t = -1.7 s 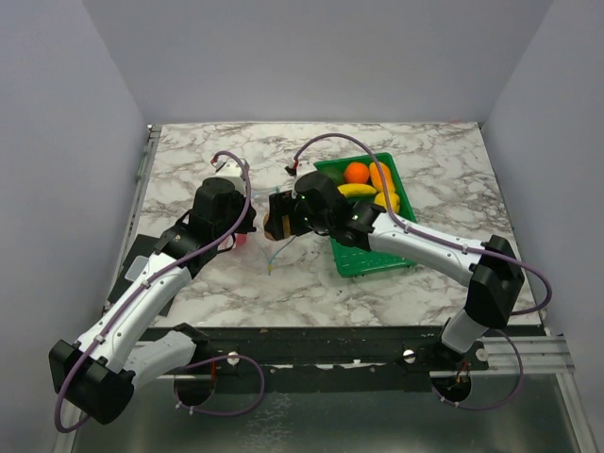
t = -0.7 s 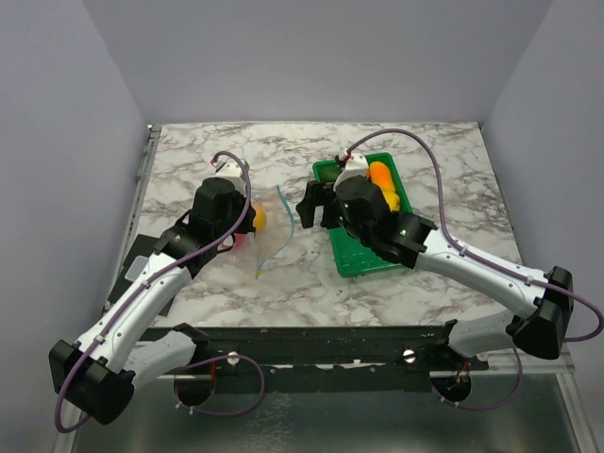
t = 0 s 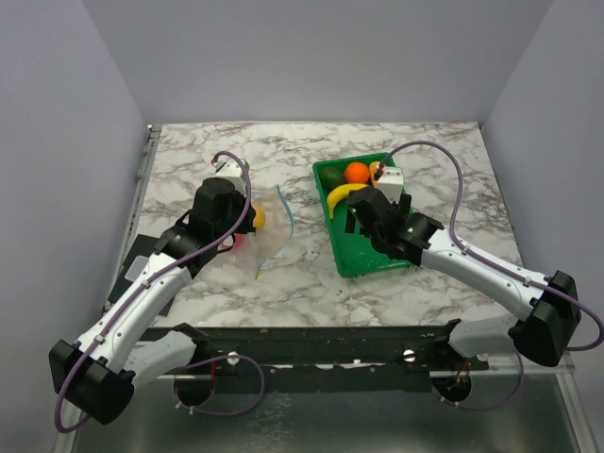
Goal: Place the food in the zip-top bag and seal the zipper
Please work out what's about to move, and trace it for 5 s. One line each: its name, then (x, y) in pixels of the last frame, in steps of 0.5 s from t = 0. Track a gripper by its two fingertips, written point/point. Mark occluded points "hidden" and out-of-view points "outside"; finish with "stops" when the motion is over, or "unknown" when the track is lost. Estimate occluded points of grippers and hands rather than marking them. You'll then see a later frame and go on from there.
yellow lemon: hidden (389, 230) (389, 230) (387, 229) (382, 223) (378, 215) (347, 210) (308, 205) (274, 210) (271, 232) (252, 241)
robot's right gripper: (355, 216)/(388, 219) (377, 223)/(409, 233) (382, 217)/(409, 233) (383, 218)/(404, 233) (383, 218)/(397, 229) (377, 205)/(392, 214) (340, 202)/(355, 205) (296, 201)/(310, 198) (266, 209)/(282, 204) (261, 223)/(282, 217) (259, 225)/(285, 217)

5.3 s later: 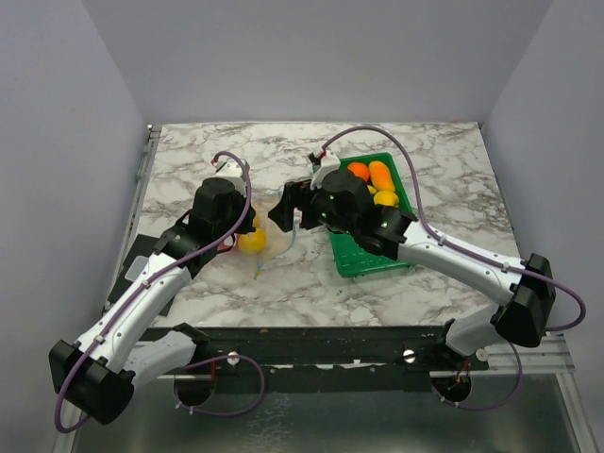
yellow pear-like fruit: (385, 201) (385, 201) (385, 201) hidden hidden (384, 204) (382, 204) (376, 199) (354, 198) (319, 213) (288, 216)
robot's right gripper: (270, 213)/(296, 206) (308, 203)/(338, 201) (339, 196)/(371, 197) (360, 195)/(390, 198) (372, 200)/(401, 204) (373, 201)/(396, 204) (375, 200)/(393, 202) (373, 197)/(391, 200) (351, 198)/(367, 199) (318, 217)/(332, 213) (287, 222)/(301, 214)

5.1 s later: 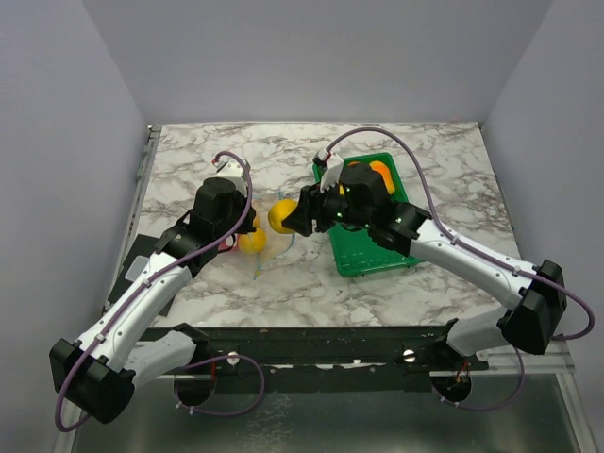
yellow pear-like fruit: (284, 216) (275, 217) (269, 223) (264, 243) stops
robot's right gripper: (285, 222)/(299, 214) (274, 223)/(288, 216) (268, 224)/(287, 215) (268, 220)/(290, 210) (294, 202)/(319, 196) (328, 190)/(356, 187) (345, 170)/(371, 169) (345, 160)/(374, 161) (344, 163)/(372, 167) (349, 170)/(367, 173) (353, 173)/(367, 176)

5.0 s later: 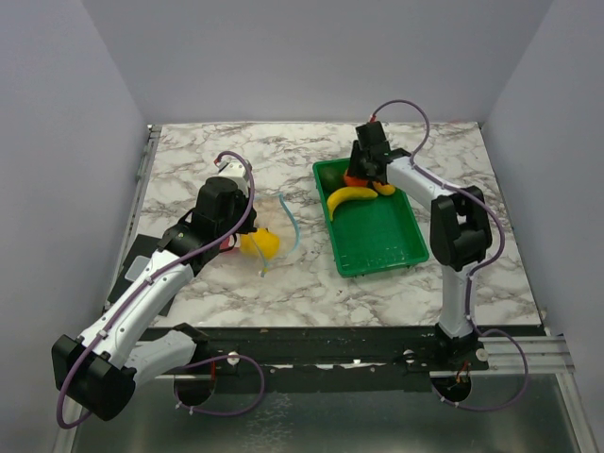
yellow pear-like fruit: (265, 243) (265, 243) (265, 243) (265, 243) (265, 243) (265, 243) (263, 244) (260, 246) (256, 248) stops
round orange: (356, 177) (362, 164) (360, 173) (345, 193) (313, 214) (286, 215) (275, 213) (278, 225) (276, 234) stops
robot's right gripper: (353, 173)/(367, 176) (361, 160)/(376, 164) (359, 171)/(373, 174) (348, 191)/(360, 192) (315, 220)/(325, 216) (287, 212)/(299, 207) (271, 209)/(284, 205) (265, 209)/(289, 203) (277, 211)/(299, 206) (296, 237)/(308, 237) (291, 238)/(300, 239)

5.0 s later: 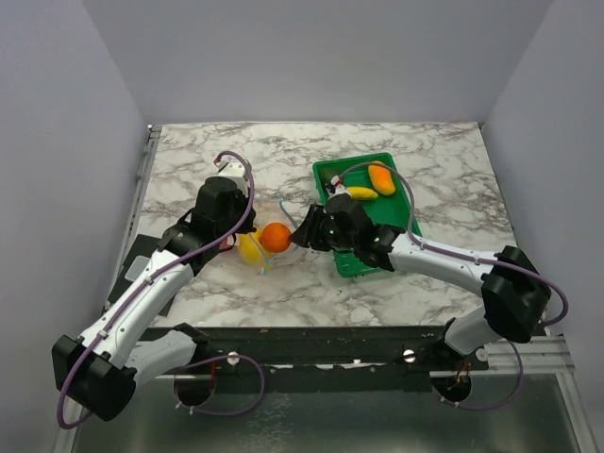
clear zip-top bag: (261, 233) (261, 233) (261, 233) (261, 233) (261, 233) (272, 224) (278, 210) (286, 229) (282, 218) (274, 217) (264, 215)
round golden-yellow fruit: hidden hidden hidden hidden hidden (263, 213) (273, 203) (290, 217) (278, 210) (266, 209) (253, 208)
yellow lemon: (251, 240) (251, 240) (251, 240) (251, 240) (251, 240) (276, 231) (289, 218) (303, 233) (293, 225) (279, 226) (265, 224)
yellow pear-like fruit: (254, 249) (254, 249) (254, 249) (254, 249) (254, 249) (270, 246) (272, 240) (290, 253) (281, 247) (268, 245) (255, 242)
round orange: (276, 238) (276, 238) (276, 239) (275, 238) (275, 237) (280, 216) (266, 212) (280, 220) (270, 219) (261, 217) (250, 213)
red fruit: (229, 239) (229, 239) (229, 239) (229, 239) (229, 239) (253, 239) (266, 227) (282, 237) (273, 232) (261, 232) (245, 233)
robot's left gripper: (255, 212)/(255, 212) (255, 212)/(255, 212) (255, 212)/(255, 212) (255, 212)/(255, 212) (255, 212)/(255, 212) (253, 209)/(253, 209) (254, 194)/(254, 194) (259, 225)/(259, 225) (260, 219)/(260, 219) (255, 191)/(255, 191) (251, 192)/(251, 192)
robot's right gripper: (291, 238)/(300, 239) (294, 240)/(303, 242) (296, 241)/(305, 242) (294, 242)/(301, 244) (293, 241)/(293, 241) (299, 220)/(299, 220) (308, 202)/(308, 202) (306, 222)/(306, 222) (310, 214)/(310, 214) (305, 205)/(305, 205) (291, 208)/(291, 208)

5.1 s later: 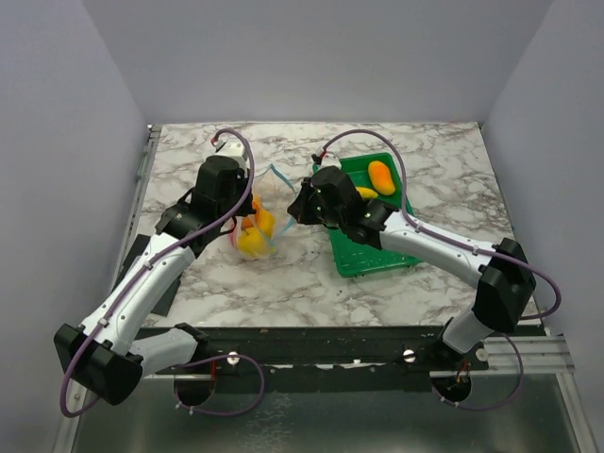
clear zip-top bag: (261, 215) (265, 222) (264, 228) stops
yellow lemon: (262, 224) (269, 229) (270, 234) stops
round orange: (247, 212) (257, 213) (261, 217) stops
yellow banana bunch: (350, 199) (350, 199) (350, 199) (350, 199) (350, 199) (350, 199) (351, 199) (353, 200) (351, 193) (339, 187) (320, 201)
robot's left gripper: (252, 195)/(252, 195) (255, 206)/(255, 206) stops
robot's right gripper: (290, 209)/(290, 209) (290, 213)/(295, 213) (308, 190)/(331, 190) (325, 186)/(348, 188) (329, 191)/(350, 197) (331, 191)/(348, 200) (331, 192)/(346, 202) (340, 198)/(347, 203) (344, 187)/(352, 192) (332, 192)/(338, 193) (318, 224)/(321, 221)

